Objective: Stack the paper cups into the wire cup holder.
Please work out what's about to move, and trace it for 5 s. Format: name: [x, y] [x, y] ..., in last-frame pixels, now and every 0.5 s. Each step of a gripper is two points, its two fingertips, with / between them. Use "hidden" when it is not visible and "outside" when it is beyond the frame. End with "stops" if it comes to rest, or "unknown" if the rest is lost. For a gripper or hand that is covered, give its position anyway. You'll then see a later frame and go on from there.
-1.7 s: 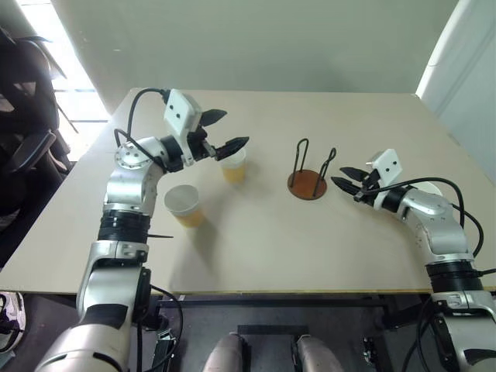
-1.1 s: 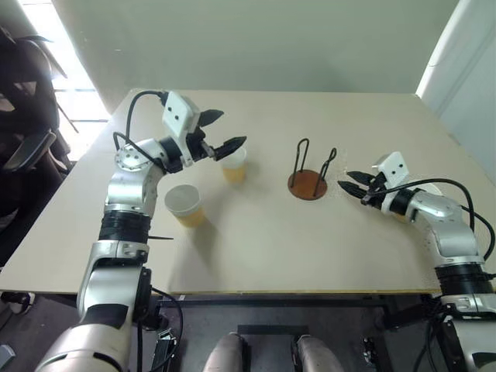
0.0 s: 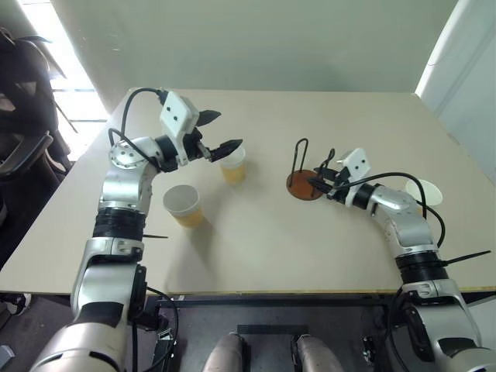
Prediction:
wire cup holder with wooden base: [309, 175] [308, 175] [306, 175] [302, 179] [290, 196] [289, 204] [291, 205] stops
left gripper: [222, 114]/[243, 140] [221, 113]/[242, 140] [220, 113]/[242, 139] [220, 112]/[242, 138] [221, 111]/[242, 138] [222, 112]/[243, 139] [223, 114]/[244, 140] [224, 115]/[244, 141] [224, 138]/[236, 167] [223, 138]/[228, 170] [226, 143]/[225, 175]
right gripper: [314, 169]/[306, 179] [310, 172]/[304, 179] [305, 175]/[301, 180] [300, 179]/[298, 183] [290, 196]/[289, 200] [293, 203]/[292, 211] [301, 201]/[300, 218] [309, 199]/[308, 224] [327, 170]/[325, 195] [328, 153]/[326, 180] [335, 150]/[334, 178]

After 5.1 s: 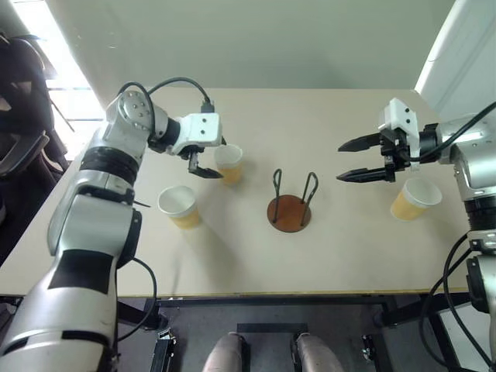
yellow and white paper cup: [231, 163] [231, 163] [231, 163] [231, 163] hidden hidden hidden [257, 131] [287, 134] [305, 140] [301, 156]
left gripper: [226, 144]/[224, 177] [218, 145]/[214, 176] [223, 150]/[218, 179] [226, 154]/[222, 182] [223, 159]/[220, 177] [220, 164]/[218, 172] [232, 150]/[231, 155] [254, 139]/[254, 145] [283, 143]/[281, 149] [300, 150]/[298, 156] [296, 164]/[293, 170]
right gripper: [337, 150]/[336, 177] [339, 147]/[338, 175] [338, 148]/[337, 176] [338, 149]/[337, 177] [338, 150]/[337, 178] [338, 151]/[337, 179] [342, 154]/[344, 184] [346, 156]/[351, 188] [349, 154]/[355, 188] stops

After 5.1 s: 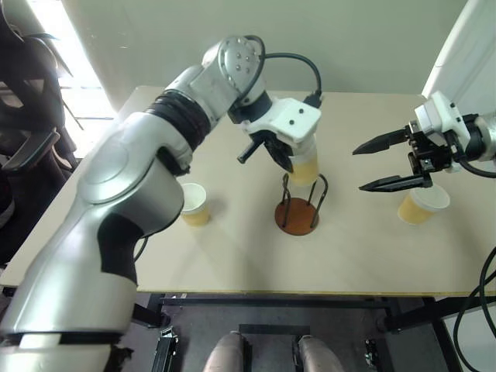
yellow and white paper cup: [301, 160] [302, 169] [299, 191] [298, 199] stops
yellow and white paper cup: [423, 203] [423, 203] [423, 203] [423, 203] [423, 203] [423, 203] [423, 203] [423, 203] [423, 199] [405, 180] [377, 149]
left gripper: [296, 167]/[293, 173] [295, 177]/[291, 183] [304, 171]/[283, 192] [312, 151]/[294, 179] [314, 114]/[312, 141] [309, 129]/[305, 161] [308, 136]/[302, 169] [310, 135]/[305, 169] [305, 134]/[302, 168] [288, 143]/[285, 175] [269, 154]/[266, 185]
right gripper: [352, 153]/[359, 188] [353, 155]/[360, 190] [354, 157]/[361, 191] [367, 156]/[370, 189] [397, 153]/[392, 182] [414, 172]/[411, 200] [421, 183]/[421, 210] [427, 193]/[428, 220] [425, 202]/[423, 213] [408, 189]/[406, 195] [382, 160]/[381, 166]

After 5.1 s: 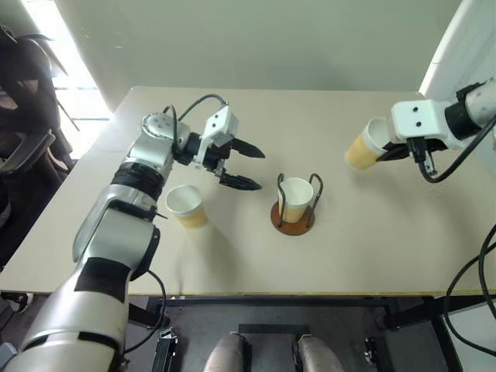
yellow and white paper cup: [371, 143] [342, 132] [319, 151] [306, 165] [303, 171] [300, 180] [298, 189] [296, 195] stops
left gripper: [265, 157]/[262, 188] [266, 165]/[263, 195] [270, 167]/[267, 197] [263, 165]/[260, 195] [262, 166]/[259, 195] [261, 166]/[258, 196] [261, 166]/[258, 196] [255, 164]/[252, 194] [228, 153]/[224, 184] [196, 156]/[184, 189] [182, 170]/[161, 204]
right gripper: [377, 154]/[376, 160] [348, 143]/[346, 150] [326, 161]/[325, 168] [316, 173]/[315, 180] [312, 179]/[312, 187] [309, 179]/[313, 194] [306, 179]/[315, 200] [300, 168]/[313, 204] [303, 135]/[306, 176] [307, 123]/[308, 166] [316, 126]/[318, 169]

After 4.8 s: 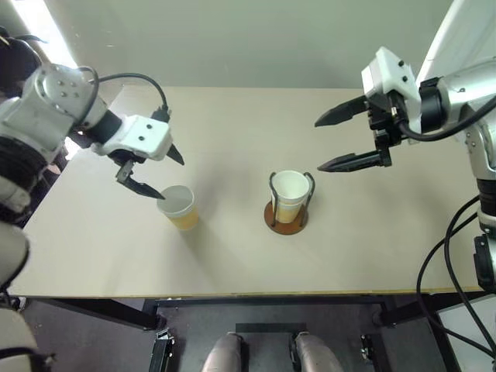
yellow and white paper cup: [179, 207] [179, 207] [179, 207] [179, 207] [179, 207] [179, 207] [179, 207] [198, 186] [221, 159] [245, 134] [270, 129]
left gripper: [184, 164]/[165, 199] [179, 178]/[154, 210] [173, 192]/[144, 223] [176, 201]/[146, 230] [180, 204]/[150, 232] [179, 206]/[156, 229] [177, 209]/[164, 223] [193, 193]/[190, 199] [217, 167]/[215, 174] [241, 143]/[240, 150] [265, 139]/[263, 146]
right gripper: [315, 126]/[317, 169] [317, 127]/[320, 170] [319, 128]/[322, 170] [318, 129]/[321, 171] [317, 130]/[321, 172] [317, 130]/[320, 172] [316, 130]/[319, 173] [324, 127]/[326, 169] [335, 124]/[336, 164] [343, 133]/[347, 175] [359, 139]/[364, 182]

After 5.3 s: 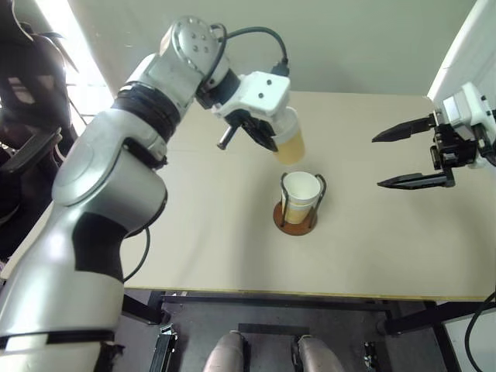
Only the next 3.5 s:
yellow and white paper cup: [284, 135] [299, 143] [304, 151] [304, 163] [305, 169] [303, 175] [304, 190] [301, 189]
left gripper: [279, 145]/[277, 152] [294, 152]/[291, 159] [298, 159]/[295, 166] [298, 169]/[294, 176] [298, 175]/[295, 182] [297, 175]/[290, 185] [312, 154]/[296, 179] [312, 88]/[325, 121]
right gripper: [371, 141]/[377, 184] [376, 141]/[383, 184] [374, 146]/[381, 188] [373, 150]/[381, 193] [372, 152]/[380, 195] [371, 152]/[379, 195] [374, 147]/[377, 188] [381, 125]/[365, 152]

